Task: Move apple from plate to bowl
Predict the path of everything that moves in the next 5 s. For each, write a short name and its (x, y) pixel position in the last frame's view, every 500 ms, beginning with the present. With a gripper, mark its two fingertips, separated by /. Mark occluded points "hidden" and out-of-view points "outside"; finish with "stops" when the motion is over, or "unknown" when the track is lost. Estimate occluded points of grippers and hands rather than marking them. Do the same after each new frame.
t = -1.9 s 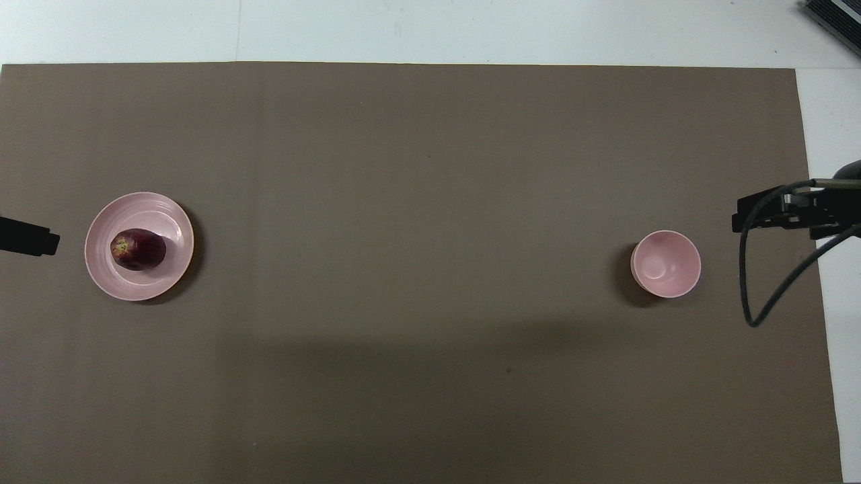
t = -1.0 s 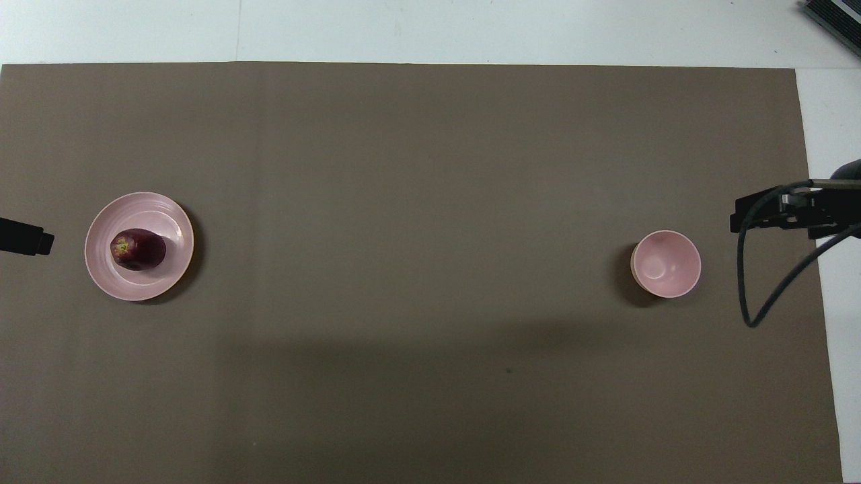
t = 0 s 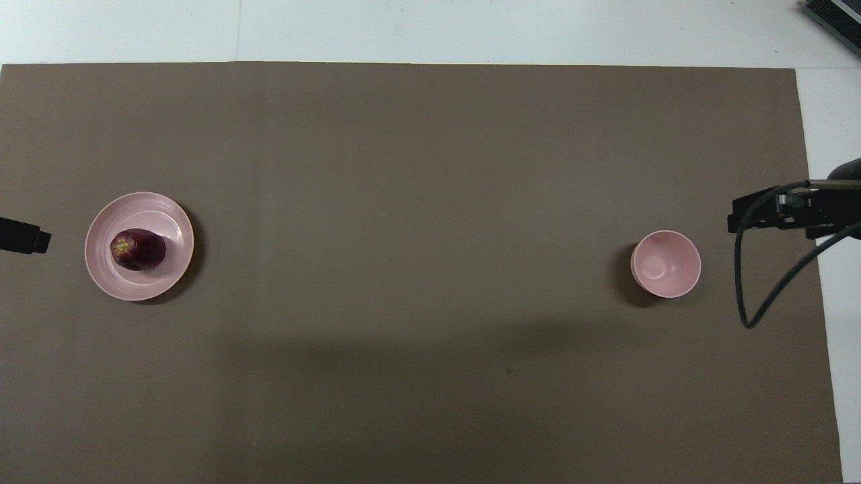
dark red apple: (137, 249) (137, 249) (137, 249) (137, 249) (137, 249) (137, 249) (135, 249) (134, 247) (140, 245) (192, 242) (276, 246)
robot's left gripper: (39, 241)/outside (38, 236)/outside (41, 242)/outside (69, 244)/outside (100, 243)/(37, 237) (139, 240)/(85, 236) (156, 246)/(107, 241) (150, 247)/(116, 244) (154, 245)/(121, 242) (202, 238)/(176, 241) (287, 237)/(267, 244)
robot's right gripper: (806, 229)/(733, 223) (807, 229)/(733, 223) (806, 229)/(733, 223) (806, 229)/(733, 223) (806, 229)/(732, 223) (807, 229)/(733, 223) (807, 230)/(733, 223) (806, 233)/(732, 225) (771, 270)/(701, 247) (676, 323)/(624, 273) (580, 310)/(542, 257)

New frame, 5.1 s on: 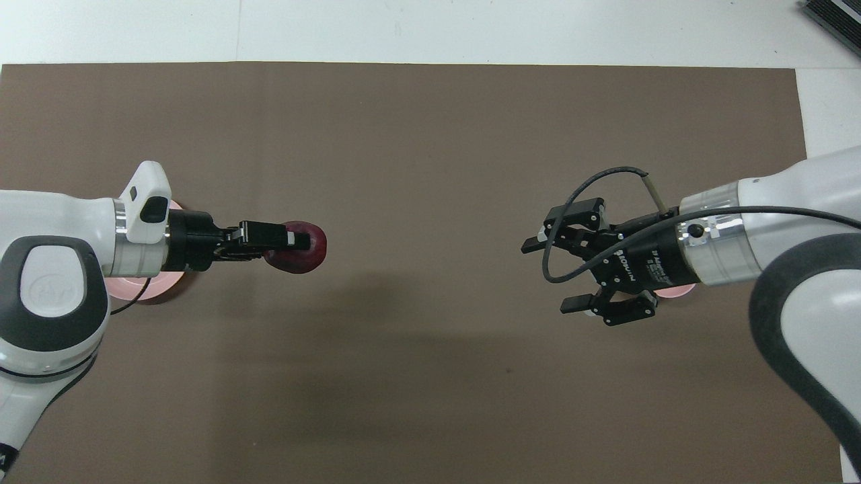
dark red apple: (296, 247) (379, 245) (438, 264) (455, 271) (461, 274) (462, 272) (474, 268) (540, 254) (606, 248) (659, 237) (672, 238)
robot's left gripper: (308, 240)/(288, 248) (393, 235)/(373, 246) (461, 260)/(436, 268) (467, 262)/(442, 270) (477, 267)/(450, 274) (477, 267)/(450, 274) (474, 259)/(438, 273) (430, 224)/(400, 245) (395, 205)/(361, 223) (379, 226)/(335, 233) (294, 234)/(230, 224)
robot's right gripper: (560, 302)/(524, 247) (505, 298)/(474, 240) (478, 296)/(456, 234) (480, 299)/(461, 238) (465, 301)/(450, 244) (463, 298)/(450, 248) (475, 291)/(463, 243) (538, 271)/(516, 230) (618, 251)/(582, 230) (680, 226)/(638, 223) (682, 229)/(644, 231)

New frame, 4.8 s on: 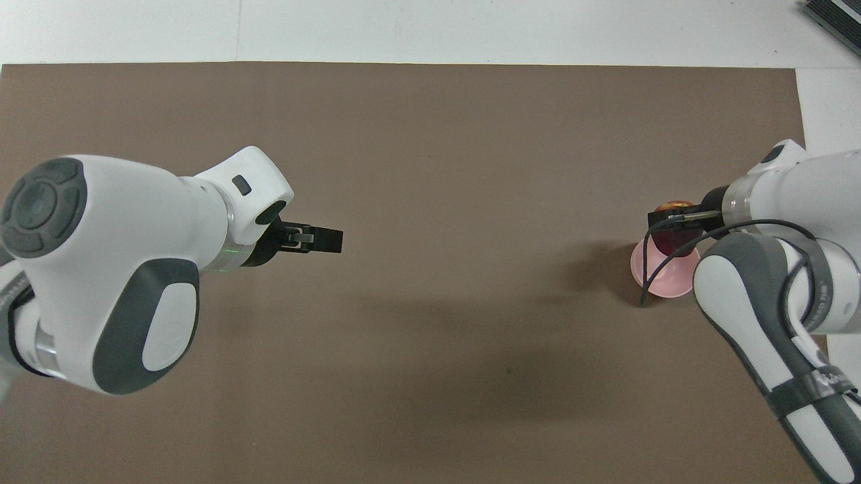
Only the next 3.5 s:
dark red apple: (674, 229) (668, 253) (660, 260) stops
robot's left gripper: (335, 241)/(278, 237) (230, 221)/(156, 212) (176, 214)/(100, 211) (129, 216)/(52, 210) (128, 225)/(49, 217) (119, 228)/(40, 221) (113, 244)/(33, 238) (103, 253)/(20, 246)
robot's right gripper: (691, 220)/(651, 222) (680, 246)/(644, 248) (697, 245)/(649, 250) (748, 213)/(690, 212) (810, 225)/(738, 223) (818, 240)/(744, 237) stops

